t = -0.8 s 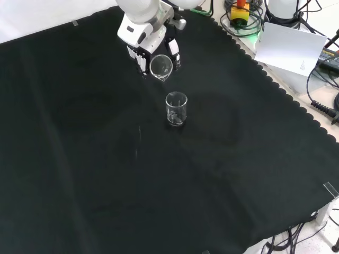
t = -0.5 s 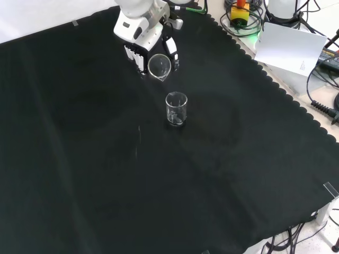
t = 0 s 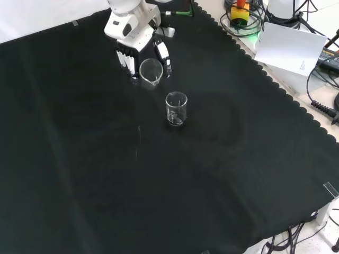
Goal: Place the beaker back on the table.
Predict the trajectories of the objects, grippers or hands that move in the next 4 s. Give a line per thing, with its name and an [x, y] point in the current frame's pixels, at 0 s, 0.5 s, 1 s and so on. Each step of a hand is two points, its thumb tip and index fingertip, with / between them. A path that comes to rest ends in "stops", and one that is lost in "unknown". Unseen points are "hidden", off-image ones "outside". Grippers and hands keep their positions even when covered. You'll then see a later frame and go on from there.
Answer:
clear glass beaker: [151, 74] [144, 86] [138, 98] [134, 104] [133, 107] [132, 108] [132, 109] [129, 111] [123, 113]
white robot hand: [168, 75]/[135, 82] [161, 87]/[129, 94] [154, 98]/[124, 104] [150, 103]/[120, 110] [149, 107]/[119, 113] [148, 108]/[118, 113] [148, 109]/[118, 114] [146, 109]/[113, 114] [140, 109]/[105, 112]

